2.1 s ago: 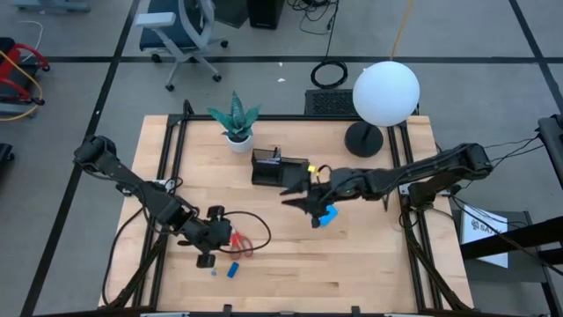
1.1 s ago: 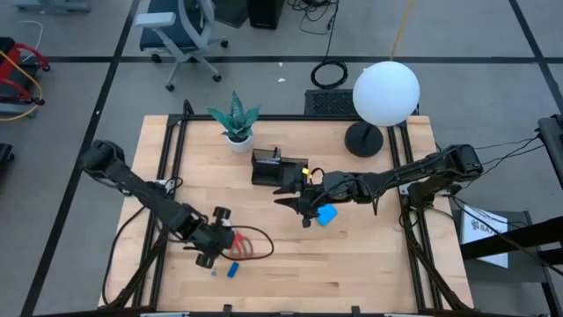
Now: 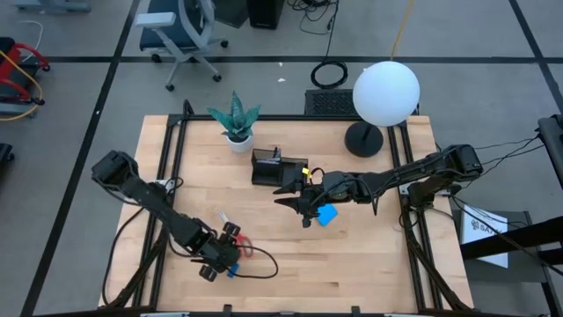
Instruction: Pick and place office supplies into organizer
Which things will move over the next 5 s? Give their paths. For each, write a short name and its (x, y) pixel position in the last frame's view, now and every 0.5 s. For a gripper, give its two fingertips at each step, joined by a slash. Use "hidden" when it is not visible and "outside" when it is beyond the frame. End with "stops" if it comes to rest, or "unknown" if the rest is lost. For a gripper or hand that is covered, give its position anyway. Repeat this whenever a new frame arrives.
robot's left gripper: (236, 252)/(231, 262) (234, 252)/(230, 260) (233, 256)/(233, 257) (233, 257)/(233, 257) (233, 257)/(232, 257) (232, 258)/(231, 260) (238, 256)/(233, 264) (241, 247)/(236, 253) (243, 247)/(238, 253) (245, 249)/(240, 254) (250, 245)/(246, 250)

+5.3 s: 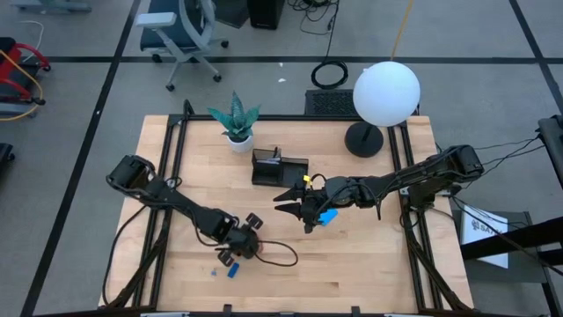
robot's left gripper: (253, 241)/(248, 246) (251, 244)/(247, 250) (252, 243)/(249, 248) (250, 243)/(248, 246) (246, 242)/(246, 243) (242, 247)/(241, 249) (239, 249)/(237, 253) (236, 228)/(235, 232) (239, 220)/(238, 225) (232, 211)/(232, 216) (226, 205)/(225, 210)
robot's right gripper: (274, 206)/(273, 199) (274, 206)/(273, 199) (274, 206)/(273, 199) (274, 201)/(273, 195) (274, 200)/(273, 193) (274, 200)/(273, 193) (275, 206)/(274, 199) (275, 218)/(274, 211) (266, 226)/(265, 219) (258, 228)/(256, 221) (264, 235)/(261, 229)

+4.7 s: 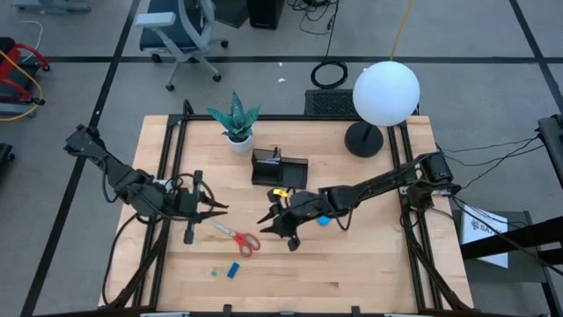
red-handled scissors: (239, 239) (239, 239) (239, 239) (239, 239) (239, 239) (248, 234) (272, 232) (283, 232) stops
robot's left gripper: (229, 208)/(228, 213) (226, 205)/(225, 210) (225, 222)/(225, 226) (221, 227)/(221, 231) (224, 236)/(225, 239) (243, 236)/(243, 239) (269, 228)/(269, 231) (271, 213)/(271, 217) (265, 193)/(266, 197) (251, 180)/(252, 184) (247, 179)/(248, 183)
robot's right gripper: (259, 230)/(257, 223) (264, 234)/(261, 228) (263, 232)/(261, 226) (266, 205)/(265, 199) (270, 209)/(269, 203) (270, 210)/(270, 203) (276, 210)/(275, 203) (293, 215)/(292, 207) (289, 243)/(286, 236) (293, 253)/(290, 247) (290, 247)/(286, 242)

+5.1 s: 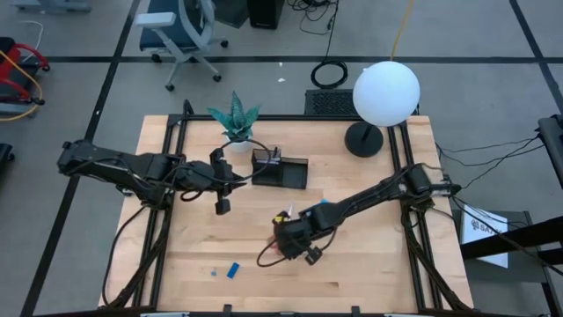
red-handled scissors: (283, 232) (283, 232) (284, 231) (286, 229) (281, 218) (273, 198) (267, 180) (273, 164) (279, 151) (276, 151) (267, 151)
robot's left gripper: (246, 179)/(246, 183) (243, 180)/(243, 184) (243, 180)/(243, 184) (243, 180)/(243, 184) (243, 179)/(243, 183) (236, 177)/(237, 181) (230, 178)/(230, 182) stops
robot's right gripper: (289, 248)/(285, 243) (290, 249)/(286, 244) (289, 246)/(288, 245) (289, 247)/(288, 247) (281, 235)/(281, 235) (267, 217)/(267, 216) (251, 189)/(252, 189) (274, 163)/(274, 162) (277, 153)/(277, 152) (273, 153)/(273, 153) (263, 155)/(263, 154)

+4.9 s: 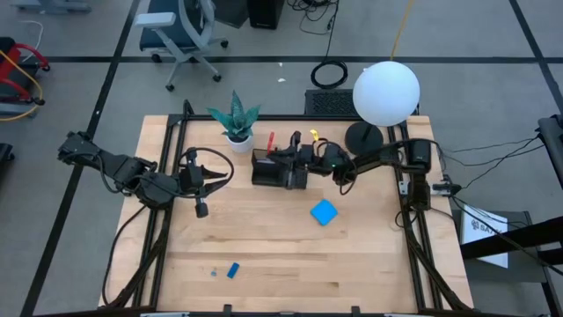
red-handled scissors: (269, 151) (261, 152) (261, 152) (262, 152) (260, 153) stops
robot's left gripper: (228, 175)/(229, 179) (228, 175)/(229, 180) (228, 175)/(229, 179) (228, 175)/(229, 179) (228, 175)/(229, 179) (228, 175)/(229, 180) (229, 185)/(230, 189) (237, 202)/(237, 206) (240, 212)/(240, 216) (242, 242)/(242, 246) (252, 250)/(252, 254)
robot's right gripper: (267, 153)/(267, 153) (259, 155)/(259, 154) (259, 155)/(259, 155) (259, 155)/(259, 155) (260, 154)/(261, 150) (259, 156)/(260, 151) (263, 166)/(263, 160) (271, 173)/(271, 166) stops

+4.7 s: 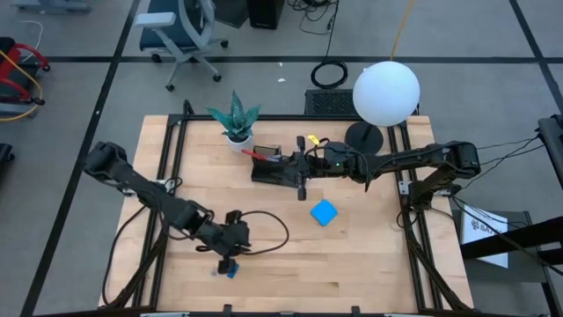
robot's left gripper: (250, 247)/(250, 251) (251, 252)/(251, 255) (240, 254)/(241, 257) (243, 268)/(244, 271) (236, 264)/(237, 268) (228, 263)/(230, 268) (232, 261)/(239, 272) (231, 269)/(238, 277) (229, 264)/(236, 272) (229, 263)/(232, 266) (231, 265)/(231, 266)

